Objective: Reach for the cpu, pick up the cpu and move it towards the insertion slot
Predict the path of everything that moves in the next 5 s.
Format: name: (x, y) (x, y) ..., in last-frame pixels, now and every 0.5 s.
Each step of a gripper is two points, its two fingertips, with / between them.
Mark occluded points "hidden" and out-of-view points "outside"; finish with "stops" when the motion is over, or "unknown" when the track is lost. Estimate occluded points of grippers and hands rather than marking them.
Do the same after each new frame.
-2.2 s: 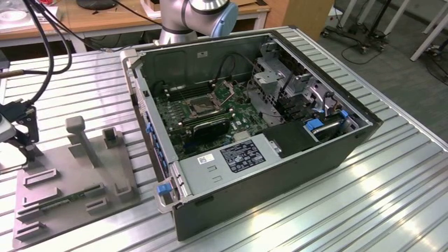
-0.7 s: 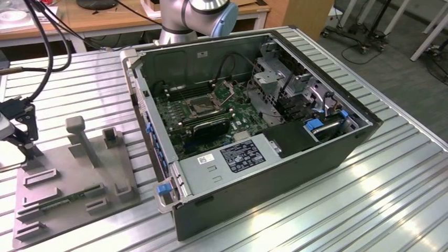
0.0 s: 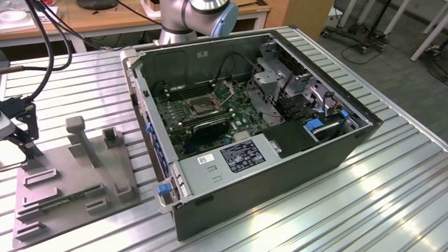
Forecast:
silver square CPU: (6, 155) (5, 153) (4, 151) (3, 150) (2, 148) (2, 147) (1, 146) stops
gripper: (31, 155)/outside (30, 153)/outside (28, 151)/outside (27, 150)/outside (26, 149)/outside (25, 148)/outside (25, 147)/outside stops

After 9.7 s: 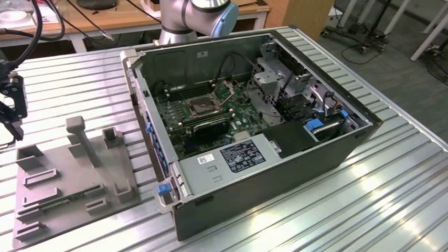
silver square CPU: (1, 136) (1, 135) (1, 133) (1, 132) (1, 129) (1, 128) (1, 127) stops
gripper: (21, 136)/outside (23, 136)/outside (22, 135)/outside (20, 132)/outside (17, 129)/outside (16, 127)/outside stops

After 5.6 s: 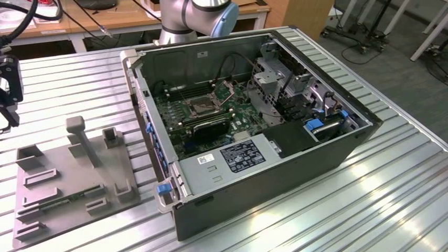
silver square CPU: (1, 122) (1, 121) (1, 120) (3, 119) (6, 118) (9, 117) (13, 117) (16, 116) (18, 115) (17, 113) (16, 110)
gripper: (16, 123)/outside (18, 122)/outside (23, 121)/outside (26, 120)/outside (30, 119)/outside (34, 119)/outside (38, 118)/(2, 126) (41, 117)/(6, 125) (43, 117)/(8, 124) (42, 115)/(7, 122) (40, 111)/(4, 119)

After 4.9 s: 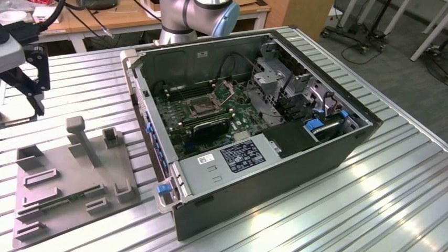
silver square CPU: (16, 111) (14, 107) (11, 103) (13, 101) (16, 100) (19, 99) (22, 97) (24, 97) (28, 97) (29, 95) (28, 93)
gripper: (41, 112)/(5, 120) (38, 108)/(1, 116) (35, 104)/outside (34, 101)/outside (39, 100)/(2, 107) (45, 99)/(8, 106) (47, 98)/(10, 106) (50, 98)/(13, 105) (53, 97)/(16, 104) (53, 96)/(17, 103) (52, 92)/(15, 99)

